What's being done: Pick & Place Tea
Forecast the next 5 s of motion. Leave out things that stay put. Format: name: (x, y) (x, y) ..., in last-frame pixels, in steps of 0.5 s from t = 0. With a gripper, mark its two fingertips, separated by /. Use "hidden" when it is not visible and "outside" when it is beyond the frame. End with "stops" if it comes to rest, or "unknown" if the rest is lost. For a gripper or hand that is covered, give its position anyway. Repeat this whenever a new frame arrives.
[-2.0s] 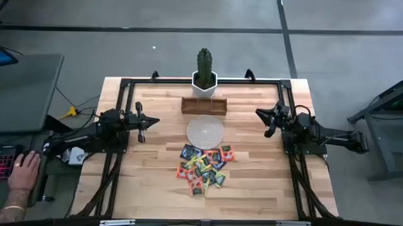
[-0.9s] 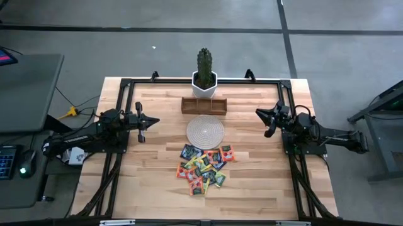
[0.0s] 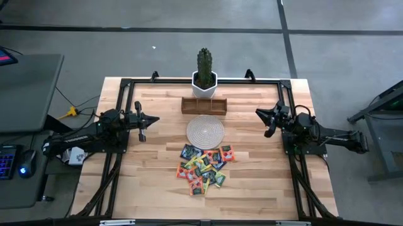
robot's left gripper: (160, 118)/(160, 118) (159, 117)/(159, 117) (158, 112)/(159, 116) (162, 109)/(163, 113) (167, 128)/(166, 131) (170, 147)/(169, 149) (178, 167)/(177, 170) (195, 180)/(195, 182) (191, 177)/(191, 180) stops
robot's right gripper: (255, 111)/(256, 110) (255, 111)/(256, 110) (255, 111)/(256, 110) (257, 109)/(257, 107) (262, 104)/(262, 102) (241, 108)/(241, 107) (228, 126)/(228, 125) (226, 139)/(226, 139) (219, 153)/(219, 153) (217, 154)/(217, 154) (211, 169)/(213, 166)

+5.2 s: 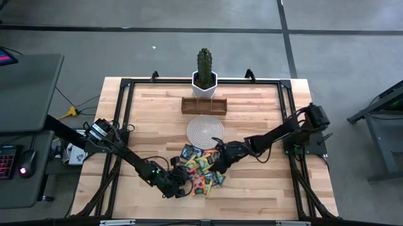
orange tea packet: (194, 174) (194, 174) (195, 173) (195, 173) (195, 172) (195, 172) (195, 171) (195, 171) (201, 158) hidden hidden
second orange tea packet: (212, 156) (210, 156) (208, 157) (206, 157) stops
robot's left gripper: (190, 174)/(191, 177) (192, 173)/(192, 175) (192, 173)/(192, 175) (192, 172)/(192, 175) (192, 172)/(192, 175) (192, 173)/(192, 175) (192, 173)/(192, 176) (191, 170)/(192, 176) (184, 157)/(186, 165) (187, 152)/(189, 160) (184, 139)/(185, 146)
robot's right gripper: (208, 171)/(211, 168) (202, 174)/(205, 171) (202, 174)/(206, 171) (200, 174)/(204, 172) (198, 176)/(201, 174) (200, 173)/(201, 172) (200, 174)/(200, 174) (201, 172)/(201, 172) (205, 161)/(205, 161) (231, 129)/(231, 129) (233, 106)/(233, 106)

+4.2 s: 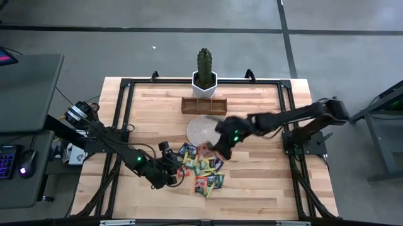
orange tea packet: (205, 150) hidden hidden hidden hidden (217, 99) (219, 101) stops
robot's left gripper: (183, 155)/(185, 163) (189, 149)/(190, 157) (178, 133)/(179, 140) (172, 127)/(172, 134) (172, 128)/(172, 135) (172, 128)/(172, 135) (172, 129)/(173, 136) (172, 129)/(173, 136) (172, 131)/(173, 138) (174, 130)/(174, 137) (189, 136)/(189, 143)
robot's right gripper: (213, 148)/(213, 148) (235, 117)/(235, 117) (228, 102)/(228, 102) (224, 97)/(224, 97) (222, 98)/(222, 98) (223, 98)/(223, 98) (224, 100)/(224, 100) (225, 103)/(225, 99) (227, 103)/(228, 100) (228, 129)/(228, 128) (229, 149)/(229, 149)

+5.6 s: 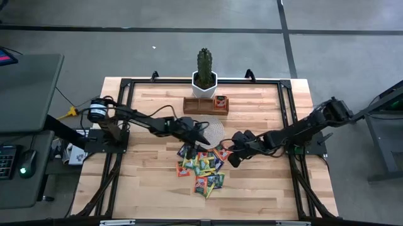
robot's left gripper: (211, 145)/(209, 152) (198, 154)/(197, 160) (201, 154)/(200, 157) stops
robot's right gripper: (228, 149)/(228, 149) (225, 153)/(225, 153) (224, 154)/(224, 154) (223, 154)/(223, 154) (221, 153)/(221, 153) (217, 153)/(217, 153) (215, 151)/(219, 149) (214, 154)/(217, 152) (211, 153)/(214, 152) stops

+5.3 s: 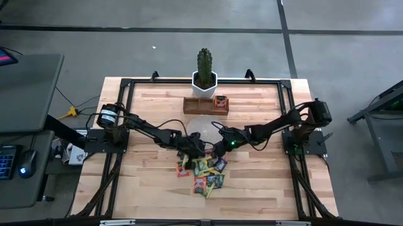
second orange tea packet: (207, 153) (209, 148) (213, 152) (216, 156) (216, 159) (214, 156) (214, 157) (215, 157) (215, 157) (215, 157) (222, 148)
robot's left gripper: (201, 157)/(201, 157) (201, 158)/(201, 158) (202, 156)/(201, 159) (207, 156)/(205, 162) (208, 153)/(207, 159) (209, 154)/(207, 160) (210, 156)/(208, 161) (210, 158)/(210, 158) (210, 158)/(210, 158) (210, 158)/(210, 158) (216, 151)/(216, 151)
robot's right gripper: (213, 149)/(213, 149) (216, 144)/(216, 144) (217, 149)/(217, 149) (218, 149)/(218, 149) (219, 154)/(219, 154) (216, 150)/(216, 150) (217, 150)/(217, 150) (217, 149)/(217, 149) (217, 149)/(217, 149) (216, 152)/(217, 148) (224, 138)/(225, 134)

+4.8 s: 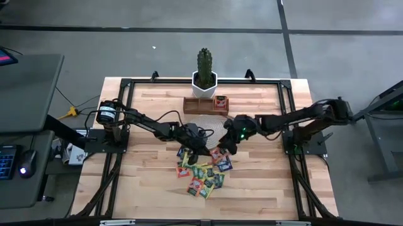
second orange tea packet: (217, 155) (228, 139) (230, 127) (229, 123) (230, 123) (231, 123) (232, 119) (233, 112) (229, 105) (220, 99) (220, 101)
robot's left gripper: (212, 155)/(212, 155) (221, 142)/(221, 142) (224, 131)/(224, 131) (224, 126)/(224, 126) (226, 126)/(226, 126) (226, 127)/(226, 127) (226, 125)/(226, 128) (210, 102)/(212, 111) (189, 107)/(189, 116) (180, 111)/(179, 119) (180, 112)/(179, 120)
robot's right gripper: (217, 145)/(219, 141) (236, 131)/(237, 127) (239, 123)/(239, 117) (231, 120)/(231, 113) (230, 122)/(230, 116) (232, 120)/(232, 118) (233, 115)/(233, 115) (237, 112)/(237, 112) (226, 105)/(226, 105) (221, 100)/(221, 100) (221, 99)/(221, 99)

